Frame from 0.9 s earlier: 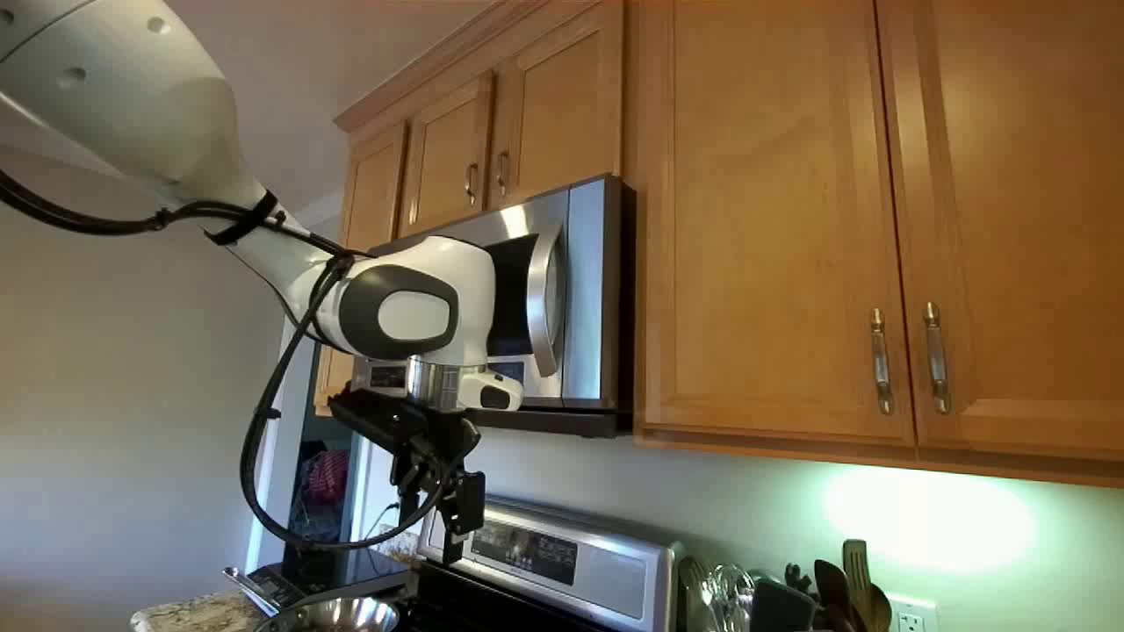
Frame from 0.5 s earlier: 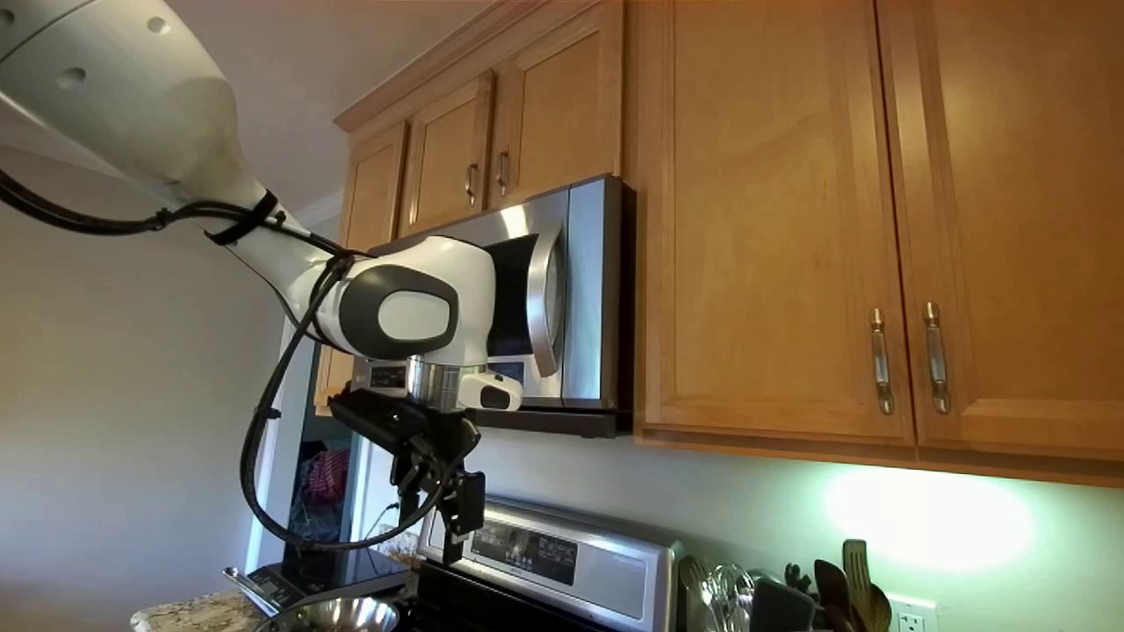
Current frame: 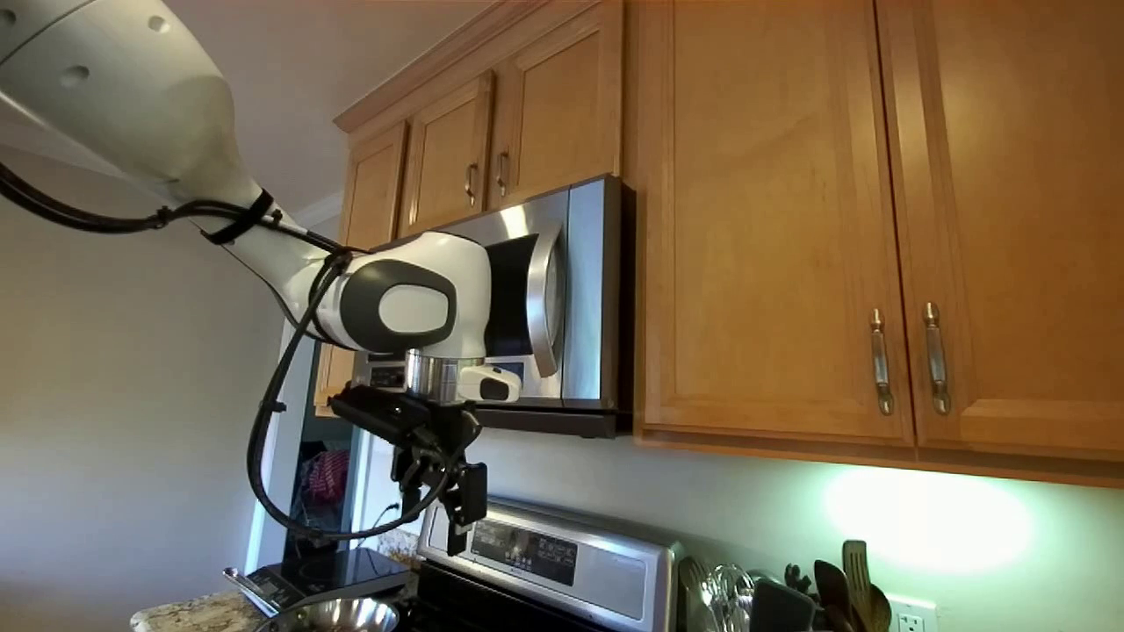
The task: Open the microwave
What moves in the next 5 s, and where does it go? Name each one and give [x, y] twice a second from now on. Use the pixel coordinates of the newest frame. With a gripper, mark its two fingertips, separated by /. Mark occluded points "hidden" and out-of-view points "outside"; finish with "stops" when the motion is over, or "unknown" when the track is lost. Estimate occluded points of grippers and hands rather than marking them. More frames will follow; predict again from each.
gripper: [454, 555]/[412, 525] [504, 462]/[455, 458] [522, 403]/[473, 407] [523, 400]/[474, 404] [550, 359]/[504, 369] [566, 325]/[525, 333] [568, 313]/[531, 318] [567, 311]/[535, 315] [556, 317]/[540, 320] stops

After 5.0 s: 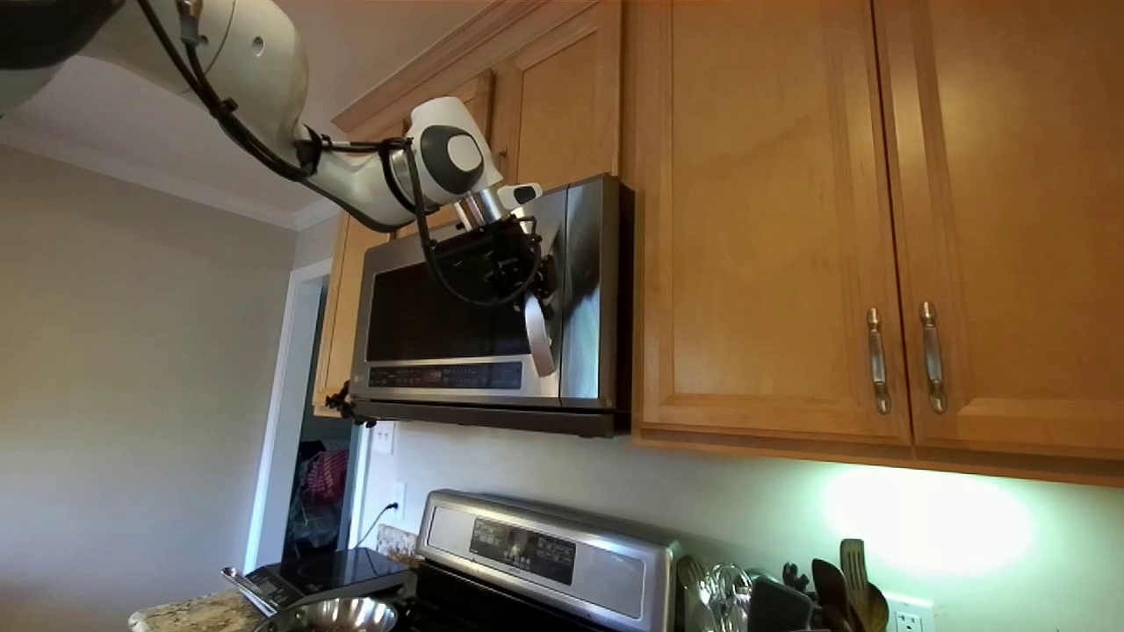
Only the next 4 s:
stainless steel microwave door: [457, 311] [453, 309] [433, 303] [415, 298] [400, 294] [392, 290] [384, 287] stops
gripper: [551, 319]/[535, 322] [546, 318]/[530, 322] [491, 308]/[478, 314] [448, 304]/[427, 314] [408, 326]/[385, 331] [367, 322]/[349, 335] [408, 303]/[379, 318] [489, 307]/[442, 318] [529, 338]/[477, 345]

